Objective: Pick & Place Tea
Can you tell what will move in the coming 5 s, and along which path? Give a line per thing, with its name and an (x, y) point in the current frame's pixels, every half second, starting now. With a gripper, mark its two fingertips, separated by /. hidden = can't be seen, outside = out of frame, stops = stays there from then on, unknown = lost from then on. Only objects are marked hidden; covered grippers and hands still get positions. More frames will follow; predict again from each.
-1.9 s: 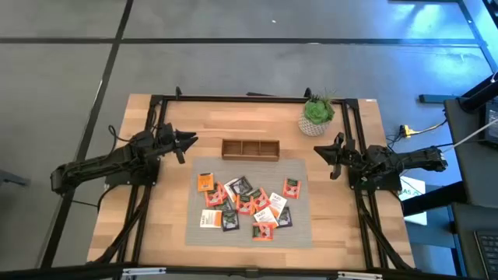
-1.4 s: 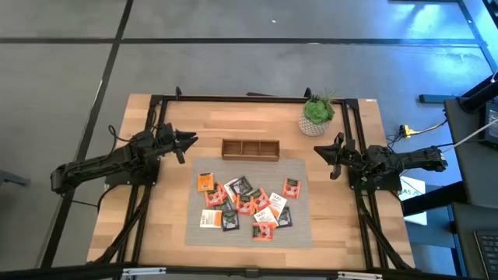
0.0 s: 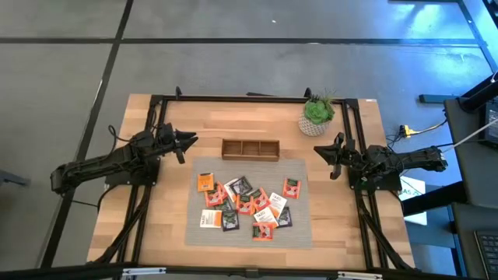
robot's left gripper: (197, 135)/(198, 138) (197, 135)/(198, 138) (197, 135)/(198, 138) (197, 135)/(198, 138) (196, 132)/(197, 134) (222, 141)/(222, 142) (278, 187)/(278, 187) (292, 198)/(292, 198) (284, 197)/(284, 197) stops
robot's right gripper: (314, 148)/(314, 147) (314, 148)/(314, 147) (314, 148)/(314, 148) (314, 150)/(314, 147) (325, 138)/(325, 130) (308, 151)/(312, 144) (306, 168)/(312, 160) (305, 171)/(312, 164) (300, 175)/(308, 167) (298, 180)/(305, 172) (297, 183)/(304, 175)

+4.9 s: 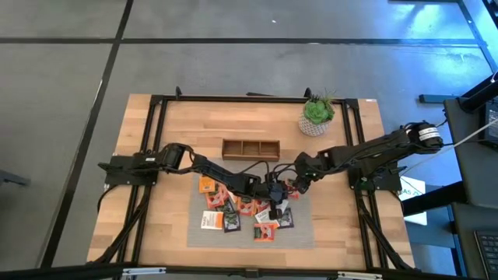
robot's left gripper: (286, 199)/(286, 199) (287, 197)/(287, 197) (289, 194)/(289, 194) (284, 194)/(284, 194) (283, 194)/(283, 194) (282, 194)/(282, 194) (282, 194)/(282, 194) (282, 194)/(282, 194) (282, 194)/(282, 194) (283, 193)/(283, 193) (285, 186)/(285, 186)
robot's right gripper: (297, 183)/(304, 175) (297, 183)/(304, 176) (297, 183)/(304, 176) (295, 185)/(302, 178) (291, 187)/(297, 181) (290, 185)/(295, 180) stops

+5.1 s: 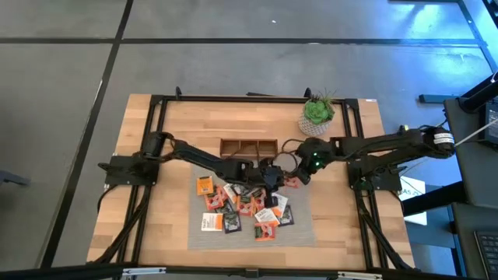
red tea packet: (292, 180) (277, 155) (268, 140) (268, 141) (267, 141) (266, 141) (266, 141) (267, 141) (267, 140) (268, 138) (269, 136)
robot's left gripper: (284, 185)/(284, 185) (258, 161)/(258, 161) (240, 158)/(240, 159) (241, 159)/(241, 159) (240, 160)/(240, 160) (240, 160)/(240, 160) (244, 164)/(244, 165) stops
robot's right gripper: (292, 175)/(292, 175) (281, 137)/(281, 137) (270, 135)/(270, 135) (269, 138)/(269, 138) (269, 137)/(269, 135) (273, 128)/(274, 125) (271, 136)/(272, 133) (268, 131)/(272, 122) (266, 137)/(268, 131) (266, 136)/(267, 134) (267, 128)/(267, 128)

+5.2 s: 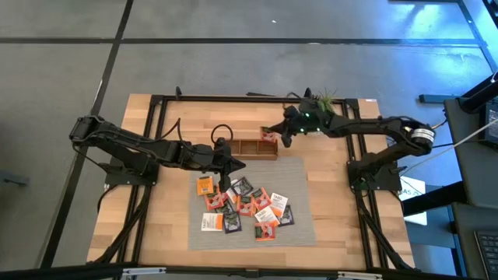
robot's right gripper: (270, 129)/(270, 129) (272, 130)/(272, 130) (272, 132)/(272, 132) (271, 134)/(271, 133) (271, 134)/(271, 133) (268, 131)/(269, 129) (264, 130)/(264, 127) (255, 131)/(257, 124) (258, 138)/(258, 133) (260, 139)/(260, 134) (261, 141)/(261, 138)

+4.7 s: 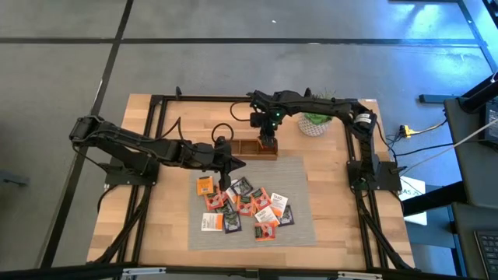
robot's left gripper: (245, 164)/(246, 165) (245, 165)/(245, 165) (245, 164)/(245, 165) (245, 165)/(245, 165) (245, 164)/(245, 164) (245, 164)/(245, 164) (245, 165)/(245, 165) (245, 166)/(245, 166) (253, 195)/(254, 195) (262, 210)/(262, 210) (261, 211)/(261, 211)
robot's right gripper: (261, 139)/(261, 135) (261, 140)/(261, 139) (257, 131)/(258, 131) (260, 130)/(260, 130) (264, 132)/(264, 132) (263, 134)/(263, 134) (264, 134)/(264, 131) (263, 139)/(263, 135) (268, 176)/(267, 172) (266, 183)/(265, 178) (265, 181)/(265, 175)

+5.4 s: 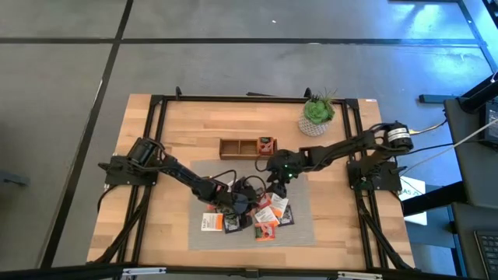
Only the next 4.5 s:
red tea packet: (261, 198) (261, 198) (261, 198) (261, 198) (261, 198) (261, 175) (262, 153) (265, 145) stops
robot's left gripper: (258, 206)/(258, 206) (257, 205)/(257, 205) (257, 205)/(257, 205) (257, 205)/(257, 205) (257, 205)/(257, 205) (259, 203)/(259, 203) (257, 193)/(257, 193) (254, 186)/(254, 186) stops
robot's right gripper: (265, 192)/(267, 182) (262, 189)/(266, 182) (262, 190)/(265, 186) (263, 188)/(264, 187) (263, 187)/(263, 187) (262, 184)/(262, 184) (264, 152)/(264, 152) (269, 137)/(269, 137) (270, 133)/(270, 133) (268, 134)/(268, 133)

